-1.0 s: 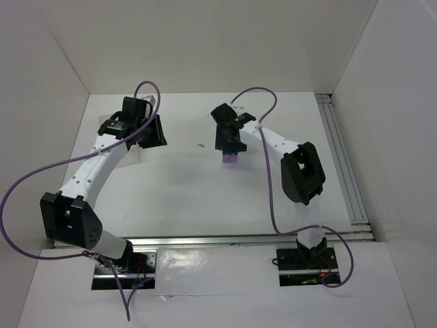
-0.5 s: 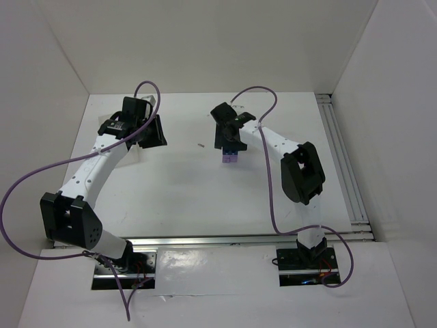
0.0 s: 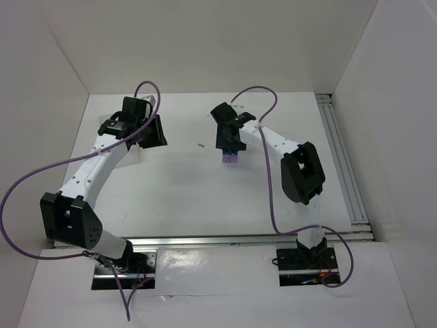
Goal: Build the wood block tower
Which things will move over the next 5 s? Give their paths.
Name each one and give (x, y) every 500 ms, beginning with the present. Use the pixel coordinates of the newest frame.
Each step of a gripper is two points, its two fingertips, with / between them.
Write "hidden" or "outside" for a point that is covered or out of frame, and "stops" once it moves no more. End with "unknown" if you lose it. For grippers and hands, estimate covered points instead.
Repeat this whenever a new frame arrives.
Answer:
robot's right gripper: (223, 148)/(238, 149) (224, 146)/(239, 147) (224, 147)/(238, 148) (224, 147)/(238, 148) (223, 147)/(238, 148) (221, 149)/(241, 149) (222, 152)/(241, 152) (223, 152)/(242, 152) (221, 151)/(242, 150) (220, 151)/(241, 151) (222, 125)/(245, 126)

